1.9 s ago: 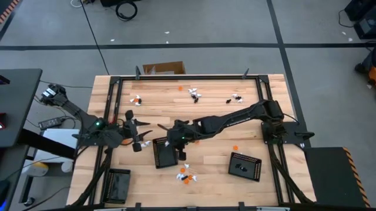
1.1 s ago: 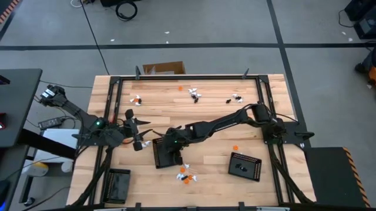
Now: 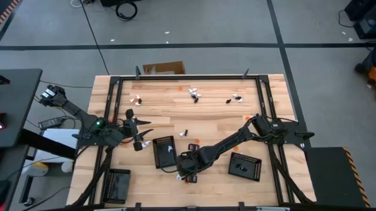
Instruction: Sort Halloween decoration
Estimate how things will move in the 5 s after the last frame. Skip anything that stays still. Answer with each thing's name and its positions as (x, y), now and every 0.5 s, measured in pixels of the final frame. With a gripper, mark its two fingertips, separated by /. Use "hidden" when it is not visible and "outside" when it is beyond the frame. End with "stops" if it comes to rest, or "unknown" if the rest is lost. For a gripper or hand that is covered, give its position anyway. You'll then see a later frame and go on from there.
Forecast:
robot's right gripper: (187, 168)/(188, 161) (187, 168)/(188, 163) (188, 163)/(188, 161) (181, 164)/(183, 156) (177, 165)/(181, 155) (180, 162)/(183, 153) (178, 164)/(181, 154) (176, 160)/(179, 151) (180, 159)/(183, 150) (180, 159)/(181, 154) (182, 157)/(183, 156)

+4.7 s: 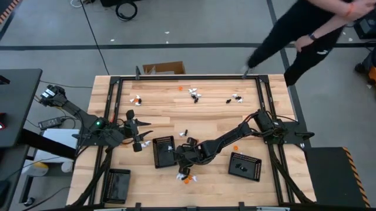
robot's right gripper: (180, 158)/(181, 155) (186, 154)/(186, 153) (181, 147)/(182, 146) (164, 156)/(164, 154) (178, 158)/(179, 151) (195, 184)/(197, 174) (193, 184)/(195, 173) (194, 182)/(195, 172) (195, 179)/(196, 172) (197, 173)/(198, 171) (200, 166)/(200, 166)

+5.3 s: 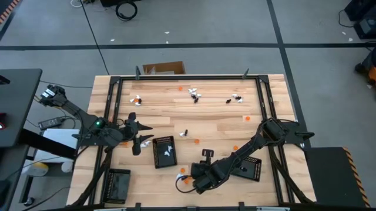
robot's left gripper: (153, 129)/(154, 135) (153, 129)/(154, 135) (153, 129)/(154, 135) (155, 132)/(155, 138) (156, 133)/(156, 134) (160, 119)/(161, 126) (160, 129)/(160, 135) (160, 135)/(160, 136) (161, 134)/(161, 137) (161, 133)/(161, 136) (161, 131)/(162, 137)
robot's right gripper: (199, 166)/(199, 166) (193, 170)/(195, 161) (193, 171)/(195, 161) (194, 169)/(197, 160) (196, 161)/(199, 151) (193, 155)/(195, 147) (194, 163)/(196, 155) (194, 163)/(197, 155) (193, 166)/(196, 157) (194, 168)/(196, 160) (195, 169)/(196, 161)

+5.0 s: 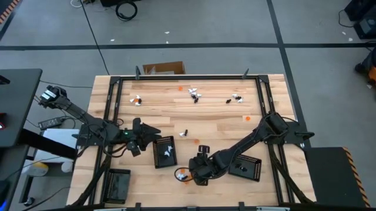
robot's left gripper: (161, 131)/(162, 137) (161, 133)/(161, 134) (161, 131)/(162, 136) (160, 129)/(161, 135) (159, 135)/(159, 144) stops
robot's right gripper: (195, 169)/(196, 161) (195, 170)/(195, 161) (192, 169)/(193, 161) (193, 164)/(194, 160) (198, 162)/(198, 160) (207, 166)/(209, 158) (212, 165)/(215, 158) (210, 163)/(213, 157) (209, 161)/(210, 157) (205, 155)/(206, 152) (194, 157)/(195, 155)

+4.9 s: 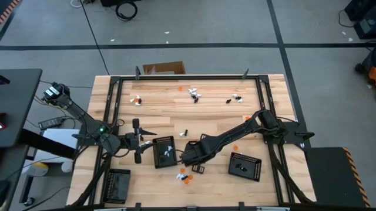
robot's left gripper: (157, 134)/(157, 143) (157, 134)/(157, 143) (157, 134)/(157, 143) (157, 134)/(157, 143) (157, 134)/(157, 143) (157, 134)/(157, 143) (157, 134)/(157, 143) (157, 134)/(157, 143) (157, 134)/(157, 143) (157, 135)/(157, 144) (151, 146)/(150, 155)
robot's right gripper: (199, 156)/(200, 154) (167, 159)/(168, 156) (169, 159)/(170, 153) (177, 180)/(177, 173) (177, 182)/(176, 174) (179, 179)/(178, 171) (180, 176)/(180, 171) (180, 170)/(180, 170) (185, 169)/(185, 165) (187, 171)/(187, 163) (188, 167)/(189, 159)

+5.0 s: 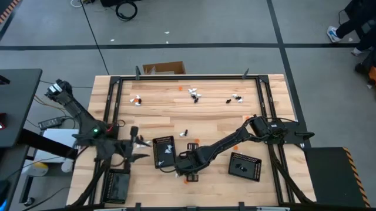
white ghost figurine: (170, 147) (170, 147) (170, 147) (173, 145) (176, 143) (179, 142) stops
white ghost figurine: (167, 151) (167, 151) (167, 151) (171, 150) (175, 148) (179, 146) stops
white ghost figurine: (161, 163) (161, 163) (161, 163) (167, 161) (173, 160) (179, 158) (183, 156) stops
black plastic basket: (164, 152) (164, 152) (164, 152) (169, 150) (174, 148) (178, 147) stops
black plastic basket: (117, 186) (117, 186) (117, 186) (131, 179) (145, 173) (157, 168) (160, 168) stops
robot's left gripper: (151, 146)/(150, 155) (141, 161)/(137, 170) (125, 181)/(122, 188) (120, 182)/(120, 188) (152, 169)/(151, 175) (169, 160)/(168, 166) (160, 164)/(159, 170) (156, 169)/(154, 175) stops
robot's right gripper: (188, 167)/(189, 159) (189, 165)/(189, 157) (192, 152)/(192, 144) (189, 149)/(190, 141) (189, 151)/(190, 142) (195, 153)/(195, 145) (202, 160)/(203, 152) (196, 153)/(198, 146) (196, 153)/(198, 145) (196, 152)/(197, 146) (200, 150)/(201, 146)

